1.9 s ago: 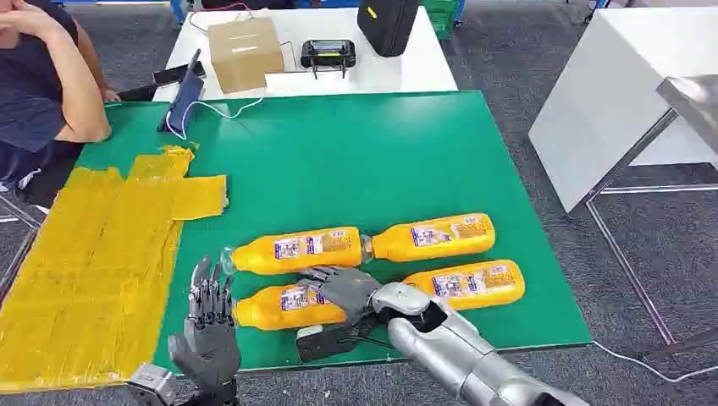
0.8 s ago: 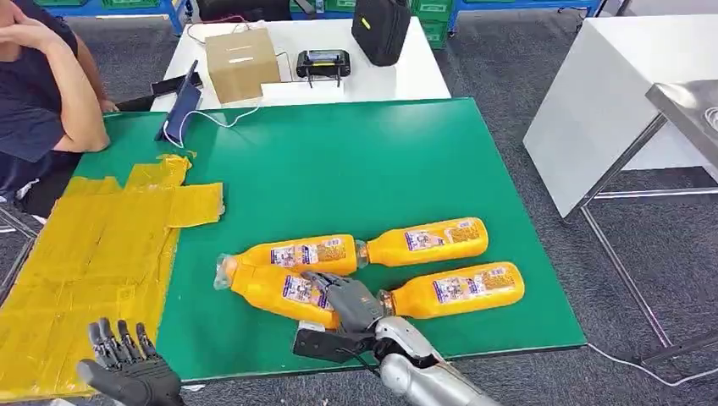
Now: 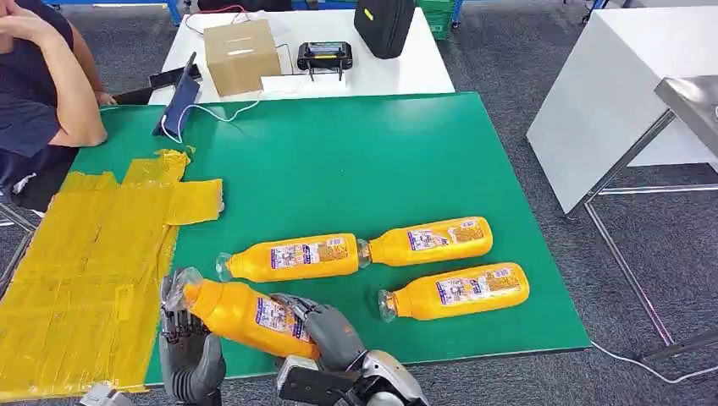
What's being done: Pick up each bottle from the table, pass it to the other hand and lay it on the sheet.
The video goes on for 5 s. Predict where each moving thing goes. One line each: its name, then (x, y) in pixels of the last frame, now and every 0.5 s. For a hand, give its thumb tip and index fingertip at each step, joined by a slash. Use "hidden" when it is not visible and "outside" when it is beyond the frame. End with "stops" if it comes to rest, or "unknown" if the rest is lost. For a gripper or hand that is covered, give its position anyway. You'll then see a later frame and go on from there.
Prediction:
orange juice bottle: (249, 319) (231, 324) (214, 330) (200, 334) (197, 326) (186, 289) (166, 274) (146, 259) (134, 251) stops
left robot hand: (213, 336)/(167, 279) (227, 341)/(184, 285) (241, 346)/(202, 291) (252, 350)/(215, 295) (246, 338)/(205, 288) (221, 302)/(174, 258) (201, 289)/(162, 245) (182, 275)/(151, 233) (162, 268)/(139, 219) (131, 272)/(122, 218) (113, 290)/(118, 246)
right robot hand: (285, 354)/(271, 296) (275, 359)/(257, 299) (265, 364)/(243, 301) (257, 368)/(230, 302) (261, 354)/(241, 284) (284, 298)/(290, 216) (283, 292)/(281, 217) (283, 286)/(272, 218) (288, 290)/(269, 229) (299, 284)/(284, 230) (316, 270)/(308, 219)
human hand on the left: (3, 25)/(1, 11) (3, 25)/(2, 8) (3, 25)/(2, 6) (3, 22)/(2, 3) (3, 17)/(3, 1) (3, 17)/(3, 1) (3, 17)/(3, 1) (3, 18)/(3, 1) (3, 19)/(3, 2) (3, 20)/(3, 3) (63, 113)/(74, 98)

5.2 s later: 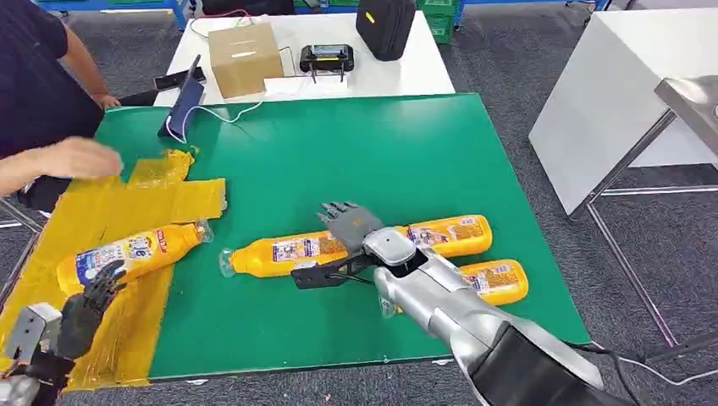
orange juice bottle: (131, 256) (129, 247) (104, 122) (119, 122) (134, 121) (149, 121) stops
orange juice bottle: (294, 256) (294, 256) (271, 271) (268, 273) (265, 274) (261, 275) (261, 276) (264, 277) (269, 278) (267, 270) (257, 250)
left robot hand: (110, 301)/(120, 262) (121, 301)/(138, 255) (129, 285)/(151, 237) (128, 292)/(150, 244) (127, 300)/(148, 251) (126, 307)/(146, 258) (126, 307)/(145, 257) (127, 297)/(147, 247) (116, 284)/(150, 239) (87, 274)/(143, 232) (61, 275)/(118, 229)
right robot hand: (324, 267)/(319, 215) (335, 274)/(334, 227) (322, 295)/(313, 243) (308, 300)/(297, 247) (294, 305)/(281, 252) (279, 310)/(265, 256) (276, 312)/(262, 261) (268, 308)/(265, 262) (263, 304)/(272, 261) (266, 301)/(275, 256) (276, 294)/(277, 241)
human hand on the left: (102, 174)/(121, 160) (108, 223)/(92, 261) (116, 139)/(154, 159) (79, 100)/(102, 117) (42, 61)/(51, 75) (5, 21)/(0, 33) stops

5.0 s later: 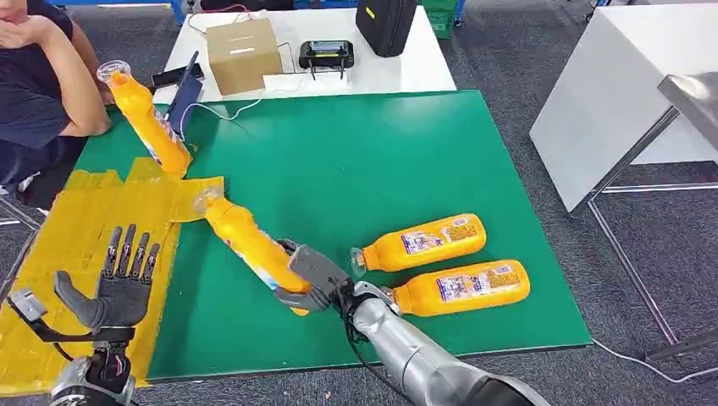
orange juice bottle: (257, 250) (242, 243) (184, 273) (168, 297) (180, 309) (199, 318) (198, 316) (195, 309) (188, 303) (177, 298) (193, 296)
left robot hand: (61, 275)/(118, 229) (76, 282)/(125, 238) (136, 295)/(168, 243) (173, 316)/(182, 243) (195, 329)/(196, 251) (215, 338)/(211, 265) (216, 337)/(203, 278) (214, 329)/(190, 279) (211, 321)/(183, 277) (205, 315)/(201, 265) (214, 318)/(215, 267)
right robot hand: (276, 294)/(277, 241) (259, 292)/(265, 236) (219, 330)/(218, 264) (203, 354)/(202, 286) (207, 367)/(210, 301) (218, 376)/(226, 314) (229, 367)/(236, 305) (250, 342)/(253, 278) (289, 316)/(292, 248) (385, 298)/(400, 216) (412, 315)/(430, 221)
human hand on the left: (5, 21)/(0, 30) (5, 21)/(0, 30) (5, 19)/(0, 27) (4, 14)/(1, 8) stops

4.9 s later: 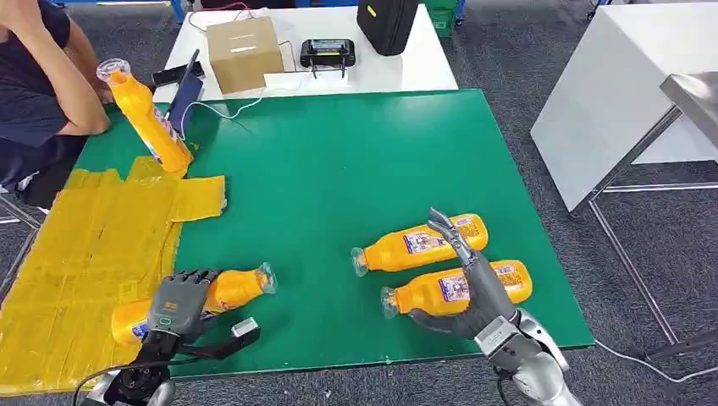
orange juice bottle: (192, 303) (199, 269) (203, 251) (202, 255) (187, 254) (69, 186) (67, 154) (99, 134) (112, 127) stops
orange juice bottle: (459, 288) (459, 288) (459, 288) (459, 288) (459, 288) (459, 288) (449, 290) (438, 293) (425, 292) (411, 289) (410, 287)
left robot hand: (215, 321)/(215, 271) (210, 306)/(213, 249) (209, 296)/(205, 232) (215, 291)/(191, 224) (202, 291)/(166, 215) (199, 288)/(156, 207) (203, 290)/(160, 209) stops
right robot hand: (411, 313)/(430, 219) (418, 321)/(433, 228) (438, 322)/(449, 233) (476, 313)/(483, 232) (505, 300)/(509, 226) (507, 291)/(503, 234) (490, 297)/(484, 244) (470, 307)/(465, 252) (453, 308)/(450, 253) (438, 304)/(440, 249) (438, 299)/(437, 247)
human hand on the left: (3, 13)/(1, 3) (3, 16)/(1, 5) (14, 48)/(10, 43) (42, 124)/(32, 138) (126, 206)/(114, 232) (54, 161)/(72, 204) (37, 116)/(41, 149) (43, 80)/(21, 95) (30, 47)/(8, 52) (5, 18)/(0, 18) (5, 19)/(0, 19)

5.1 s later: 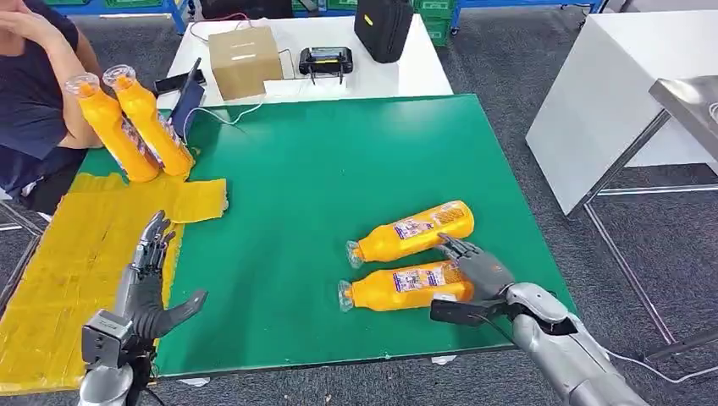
orange juice bottle: (409, 286) (393, 292) (386, 294) (385, 292) (385, 290) (388, 288) (374, 280) (318, 190) (285, 167) (200, 224) (166, 270)
left robot hand: (204, 293)/(163, 212) (192, 298)/(149, 218) (186, 298)/(142, 220) (185, 297)/(139, 220) (183, 295)/(136, 219) (183, 292)/(136, 215) (150, 287)/(129, 220) (192, 277)/(165, 207) (220, 277)/(181, 200) (217, 279)/(178, 204) (209, 297)/(169, 215)
right robot hand: (438, 298)/(436, 247) (423, 325)/(413, 263) (417, 331)/(404, 268) (417, 325)/(403, 267) (417, 319)/(403, 266) (422, 313)/(406, 265) (412, 305)/(395, 260) (342, 248)/(352, 186) (312, 229)/(324, 164) (250, 281)/(250, 215) (221, 325)/(219, 256)

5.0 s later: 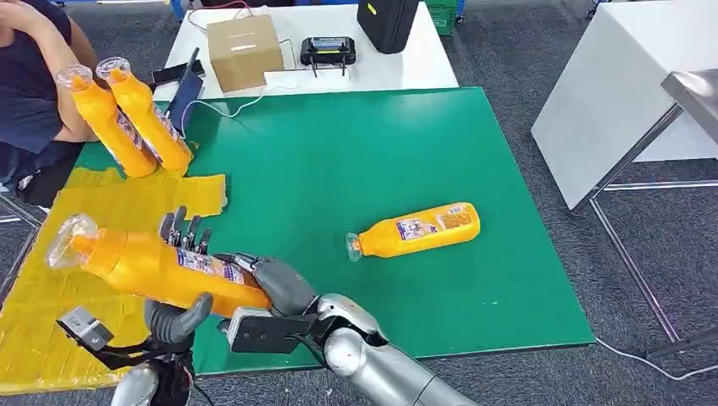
orange juice bottle: (166, 270) (167, 273) (166, 273) (153, 263) (149, 258) (152, 254) (152, 269) (152, 284) (144, 283) (145, 275) (151, 268)
left robot hand: (209, 297)/(169, 215) (209, 298)/(173, 232) (209, 296)/(174, 243) (203, 281)/(162, 231) (197, 278)/(150, 231) (190, 279)/(125, 243) (186, 294)/(145, 250) (181, 308)/(165, 258) (167, 306)/(167, 244) (161, 299)/(165, 237) (156, 295)/(167, 237)
right robot hand: (221, 325)/(219, 256) (222, 327)/(222, 258) (234, 323)/(233, 253) (280, 301)/(272, 224) (299, 290)/(295, 213) (338, 282)/(337, 205) (371, 295)/(371, 217) (404, 308)/(406, 230) (420, 312)/(423, 236) (424, 312)/(429, 238) (425, 312)/(431, 239)
human hand on the left: (3, 11)/(0, 9) (3, 11)/(0, 9) (3, 11)/(0, 9) outside outside outside outside outside outside (9, 50)/(4, 51) (18, 112)/(11, 124)

